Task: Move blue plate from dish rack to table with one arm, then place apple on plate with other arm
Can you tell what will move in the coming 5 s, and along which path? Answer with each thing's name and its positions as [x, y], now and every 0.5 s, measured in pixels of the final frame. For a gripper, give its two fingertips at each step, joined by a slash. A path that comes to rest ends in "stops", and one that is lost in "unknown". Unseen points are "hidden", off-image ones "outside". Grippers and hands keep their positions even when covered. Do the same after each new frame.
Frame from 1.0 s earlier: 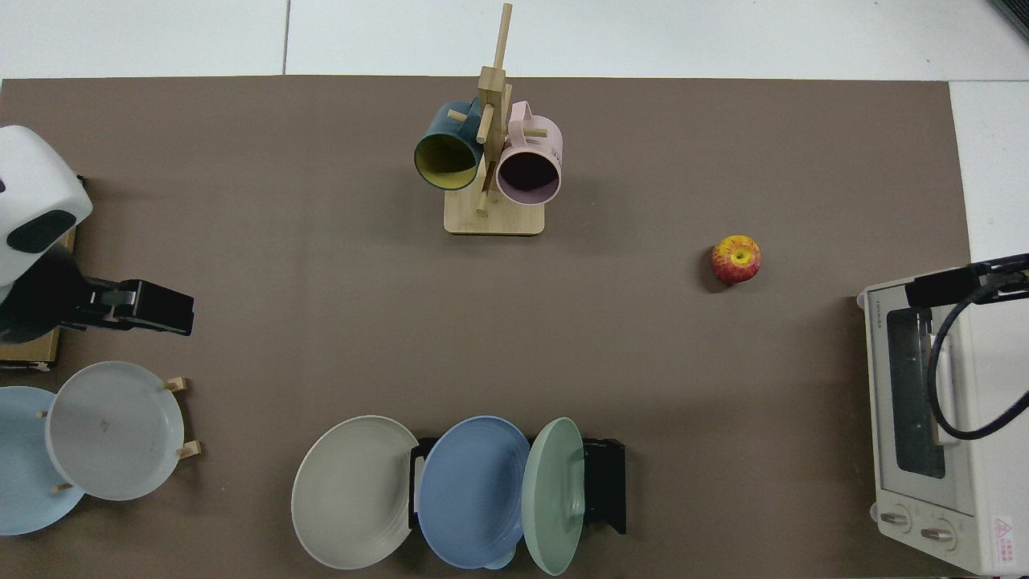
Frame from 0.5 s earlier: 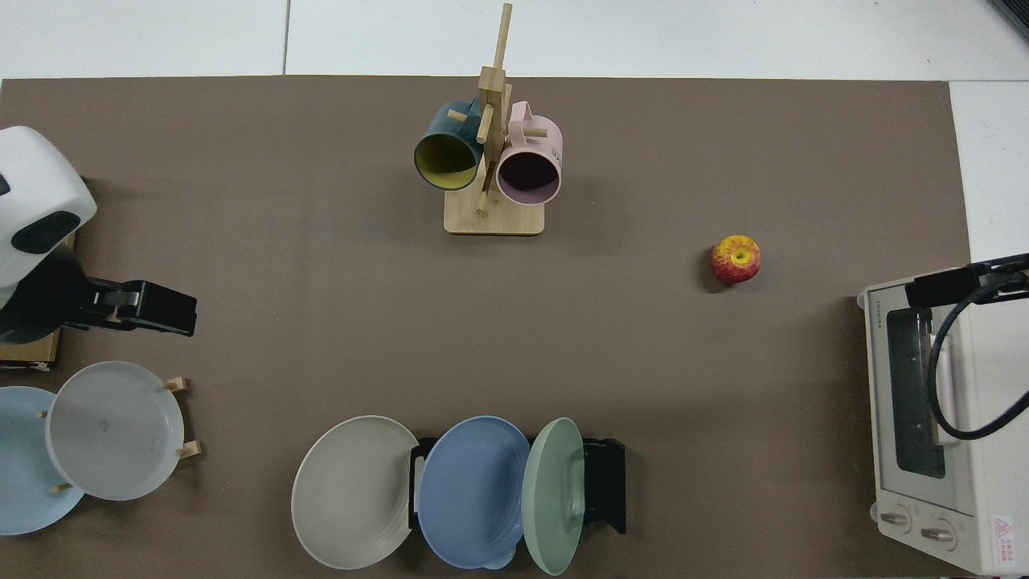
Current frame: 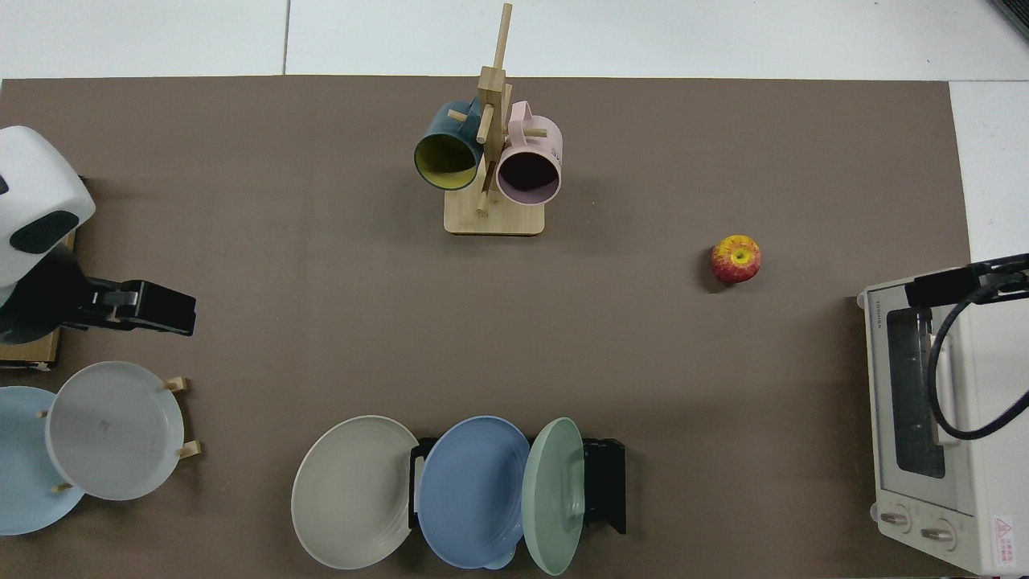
blue plate: [476, 492] [476, 492] [476, 492] [476, 492] [476, 492] [476, 492] [483, 491] [456, 424] [422, 353] [460, 322] [492, 308]
robot's left gripper: [186, 325]/[88, 321] [191, 326]/[93, 321] [222, 340]/[127, 332] [373, 387]/[294, 379] [449, 450]/[382, 438] [462, 476]/[417, 468] [454, 477]/[444, 476] [417, 413]/[406, 412] [379, 341]/[370, 341] [420, 300]/[413, 302] [452, 296]/[446, 297]
robot's right gripper: [1003, 283]/[916, 296] [1003, 283]/[916, 296] [1003, 283]/[916, 296] [1003, 283]/[916, 296] [1003, 283]/[916, 296] [1003, 283]/[916, 296] [1003, 283]/[916, 296] [1004, 284]/[917, 296] [986, 261]/[905, 269] [851, 243]/[787, 251] [789, 254]/[730, 265]

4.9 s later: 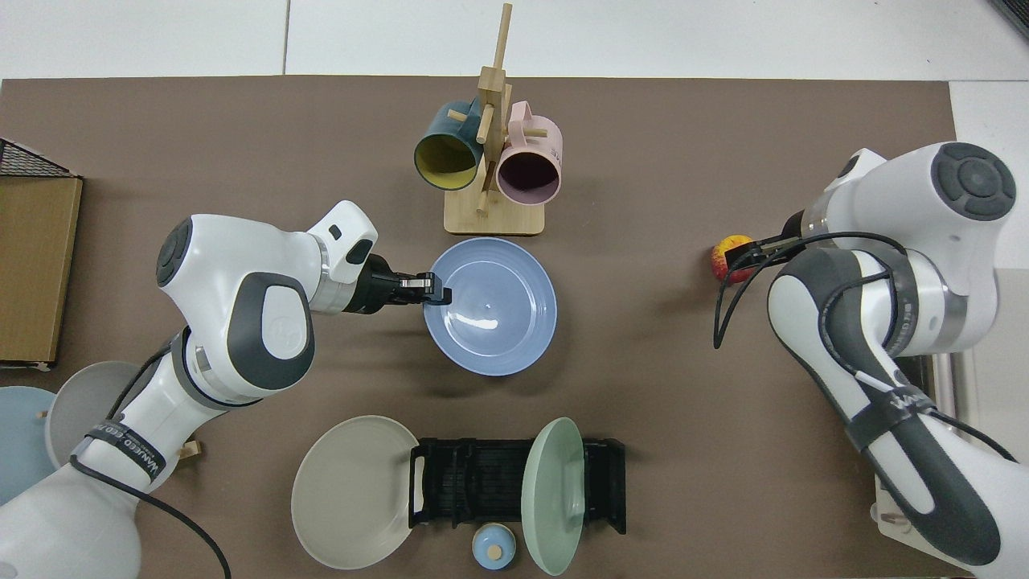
blue plate: [490, 306] [501, 323] [523, 317] [538, 325] stops
red-yellow apple: [735, 259] [735, 259] [735, 259] [738, 257] [737, 237] [659, 254] [580, 302] [540, 333] [551, 335] stops
robot's left gripper: [450, 296]/[443, 297] [464, 311]/[458, 311] [488, 302]/[479, 301] [492, 297]/[470, 295] [456, 282]/[416, 276] [392, 320]/[330, 310] [320, 306]/[235, 303] [270, 304]/[181, 302] [216, 292]/[126, 291] [185, 298]/[93, 299] [167, 300]/[75, 303]
robot's right gripper: [794, 253]/[736, 264] [772, 261]/[718, 272] [768, 254]/[715, 266] [762, 252]/[714, 262] [754, 232]/[713, 239] [679, 255]/[633, 256] [581, 309]/[534, 305] [565, 330]/[521, 326] [569, 336]/[526, 332] [585, 321]/[528, 314] [728, 267]/[663, 264]

